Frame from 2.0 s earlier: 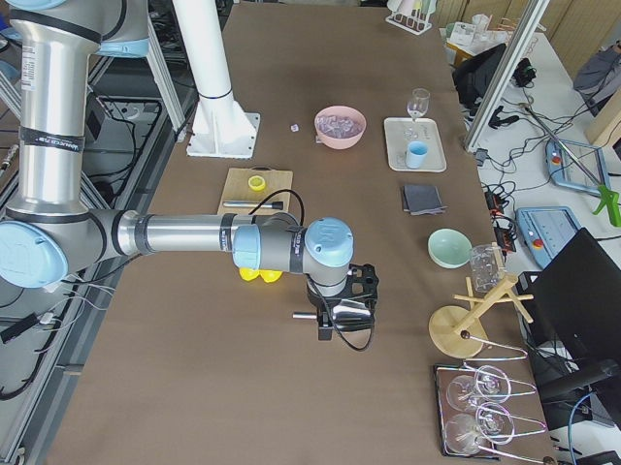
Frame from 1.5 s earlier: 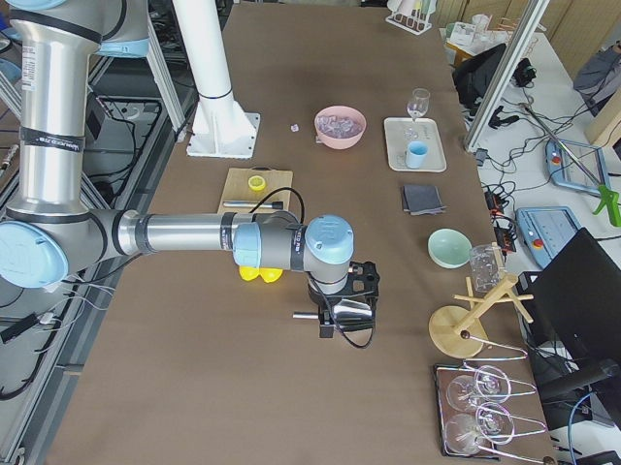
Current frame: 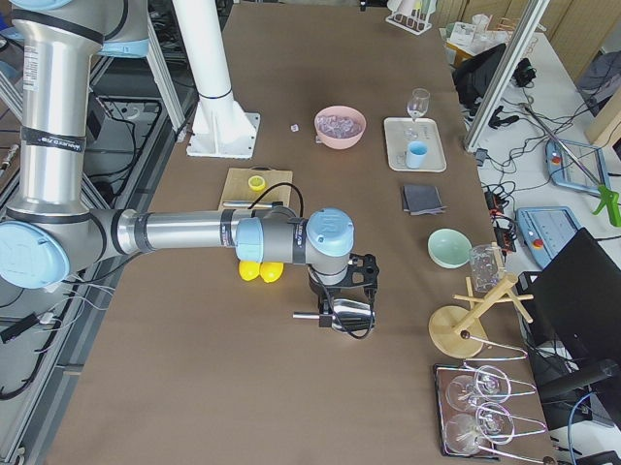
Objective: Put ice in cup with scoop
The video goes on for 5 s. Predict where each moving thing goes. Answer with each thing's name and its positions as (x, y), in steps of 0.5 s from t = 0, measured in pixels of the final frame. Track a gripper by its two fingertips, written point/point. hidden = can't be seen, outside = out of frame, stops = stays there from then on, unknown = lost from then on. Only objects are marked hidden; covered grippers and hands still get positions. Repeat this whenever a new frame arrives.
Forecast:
metal scoop: (343, 316) (343, 316) (343, 316) (343, 316) (343, 316) (343, 316) (347, 296) (353, 267) (360, 239) (356, 204) (349, 168)
robot's left gripper: outside/(367, 6) (361, 22)/(354, 30) (350, 44)/(338, 52) (350, 57)/(333, 62) (349, 78)/(330, 80) (347, 96)/(327, 97) (350, 109)/(330, 111) (353, 114)/(332, 115) stops
robot's right gripper: (325, 284)/(324, 318) (318, 290)/(316, 322) (313, 298)/(308, 328) (313, 301)/(309, 331) (311, 303)/(309, 330) (308, 310)/(307, 325) (305, 314)/(305, 320) (312, 288)/(312, 294) (322, 251)/(324, 257) (328, 220)/(331, 225) (333, 182)/(338, 185)

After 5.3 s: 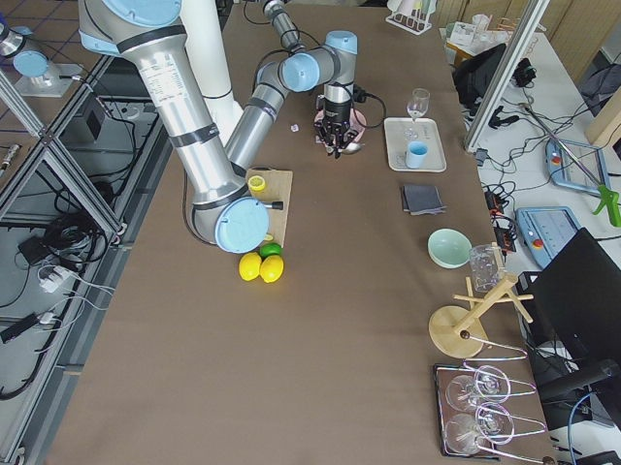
metal scoop: (345, 146) (341, 133) (336, 119) (338, 111) (339, 111) (337, 116) (337, 119) (337, 120) stops
robot's right gripper: (331, 157)/(337, 160) (326, 137)/(332, 138) (326, 124)/(332, 125) (336, 108)/(342, 108) (337, 108)/(343, 108) (337, 109)/(343, 109) (336, 109)/(342, 109) (333, 110)/(339, 110) (335, 114)/(341, 113) (333, 119)/(339, 119) (330, 128)/(336, 127)

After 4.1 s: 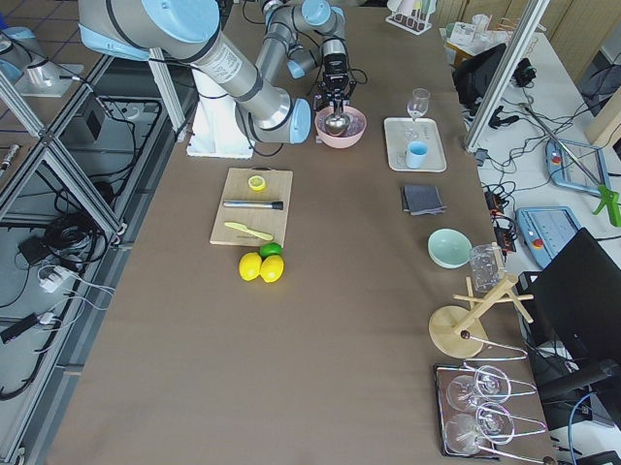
metal scoop: (337, 121) (337, 123) (338, 125) (339, 127) (340, 129) (341, 128) (342, 128) (343, 127) (344, 124) (345, 120) (352, 120)
robot's right gripper: (335, 114)/(341, 113) (332, 121)/(338, 120) (329, 130)/(335, 129) (329, 134)/(335, 134) (331, 138)/(336, 138) (329, 140)/(334, 140) (330, 142)/(335, 142) (329, 143)/(333, 143) (327, 144)/(331, 145) (328, 145)/(333, 147) (332, 143)/(336, 145)

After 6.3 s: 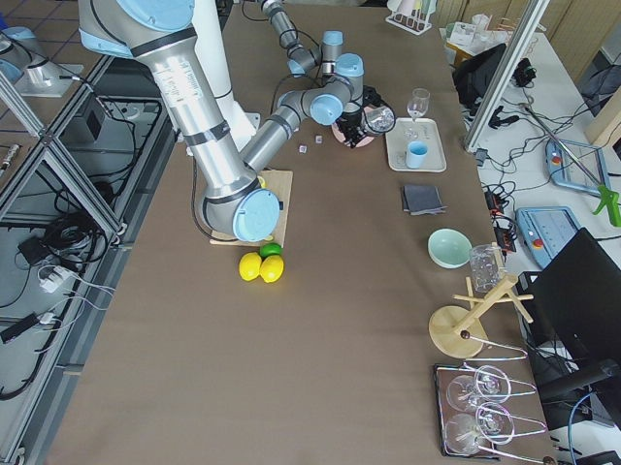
metal scoop: (372, 125) (386, 132) (400, 139) (413, 145) (415, 144) (415, 144) (411, 152) (390, 202) (369, 277) (372, 291) (375, 296)
robot's left gripper: (350, 114)/(330, 115) (351, 113)/(331, 114) (357, 106)/(337, 108) (354, 94)/(335, 97) (354, 66)/(338, 70) (364, 26)/(353, 32) outside outside outside stops
robot's right gripper: (352, 146)/(356, 149) (369, 155)/(373, 158) (384, 157)/(389, 159) (395, 156)/(400, 158) (400, 154)/(406, 155) (402, 152)/(408, 153) (393, 166)/(399, 168) (357, 211)/(360, 215) (326, 287)/(327, 293) (324, 309)/(323, 316) (335, 283)/(334, 289)

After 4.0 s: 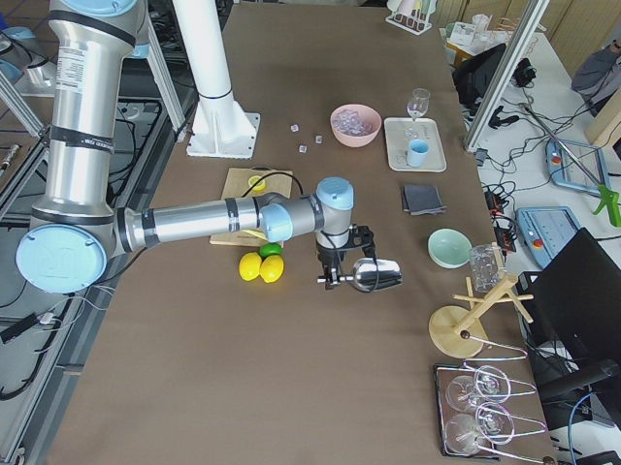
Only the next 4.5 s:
metal scoop: (369, 276) (372, 290) (375, 298) (375, 274) (369, 268) stops
robot's right gripper: (327, 282)/(329, 288) (322, 310)/(322, 317) (335, 285)/(334, 291) (336, 263)/(336, 269) (336, 264)/(336, 271) (339, 266)/(339, 282) (332, 295)/(330, 327) (314, 315)/(309, 351) stops

